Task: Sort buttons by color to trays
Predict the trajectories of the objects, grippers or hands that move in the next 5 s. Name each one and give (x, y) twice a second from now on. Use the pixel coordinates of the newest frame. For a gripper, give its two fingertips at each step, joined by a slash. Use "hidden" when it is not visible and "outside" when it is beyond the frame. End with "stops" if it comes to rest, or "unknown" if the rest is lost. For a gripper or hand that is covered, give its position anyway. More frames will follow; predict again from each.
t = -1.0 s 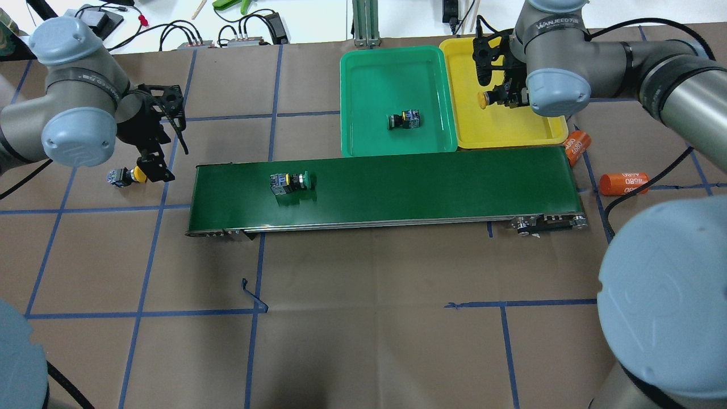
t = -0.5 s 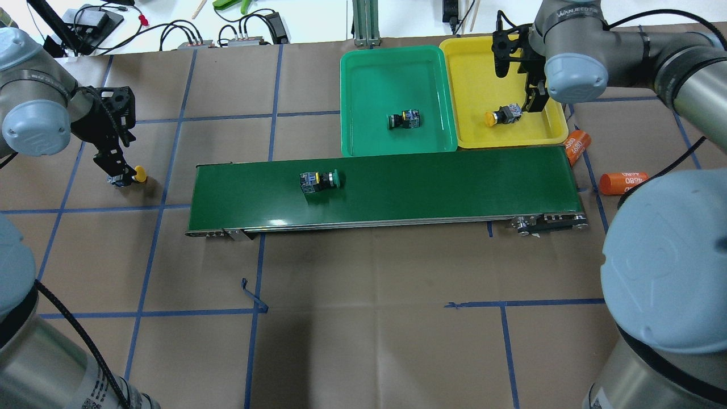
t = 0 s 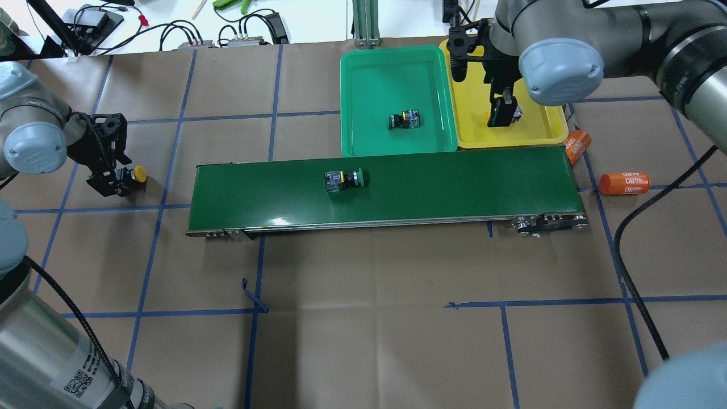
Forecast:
green push button: (344, 180) (369, 179) (390, 178) (405, 177) (439, 175) (461, 172) (486, 150) (452, 112) (418, 90) (407, 99) (407, 99)
yellow push button: (127, 176) (132, 169) (149, 163) (191, 159) (242, 191) (265, 191) (286, 190) (311, 188) (334, 187) (357, 186) (379, 185)
robot's left gripper: (128, 163)/(127, 193) (133, 172)/(132, 186) (158, 154)/(157, 168) (222, 166)/(220, 180) (233, 175)/(234, 199) (218, 164)/(237, 193) (209, 164)/(251, 176) (195, 167)/(248, 167) (181, 155)/(237, 153) (182, 150)/(239, 148) (182, 149)/(238, 147)
robot's right gripper: (495, 122)/(492, 82) (435, 156)/(434, 113) (400, 191)/(398, 152) (418, 201)/(408, 164) (449, 195)/(440, 160) (465, 181)/(460, 163) (491, 155)/(487, 142) (470, 105)/(467, 92) (420, 90)/(419, 77) (409, 96)/(407, 62) (430, 123)/(426, 87)

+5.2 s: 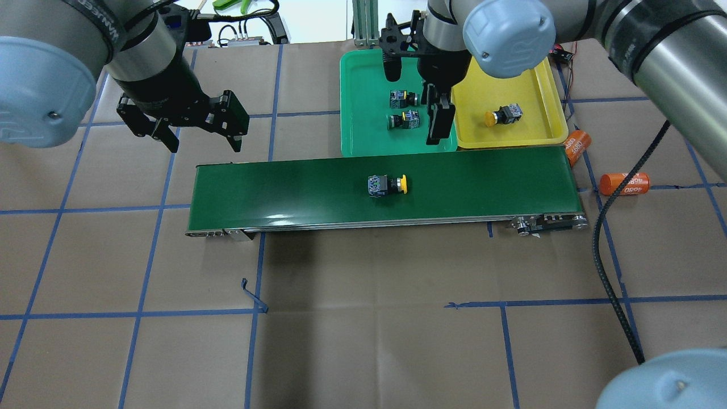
yellow push button: (387, 184) (413, 184) (436, 182) (458, 180) (478, 155) (491, 113) (497, 82) (493, 87) (489, 92) stops
robot's right gripper: (432, 144)/(427, 107) (426, 180)/(421, 143) (438, 197)/(434, 160) (465, 196)/(462, 166) (486, 170)/(484, 156) (500, 110)/(498, 96) (508, 77)/(505, 64) (499, 85)/(497, 69) (505, 93)/(514, 61) (518, 94)/(553, 70) (525, 106)/(579, 93)

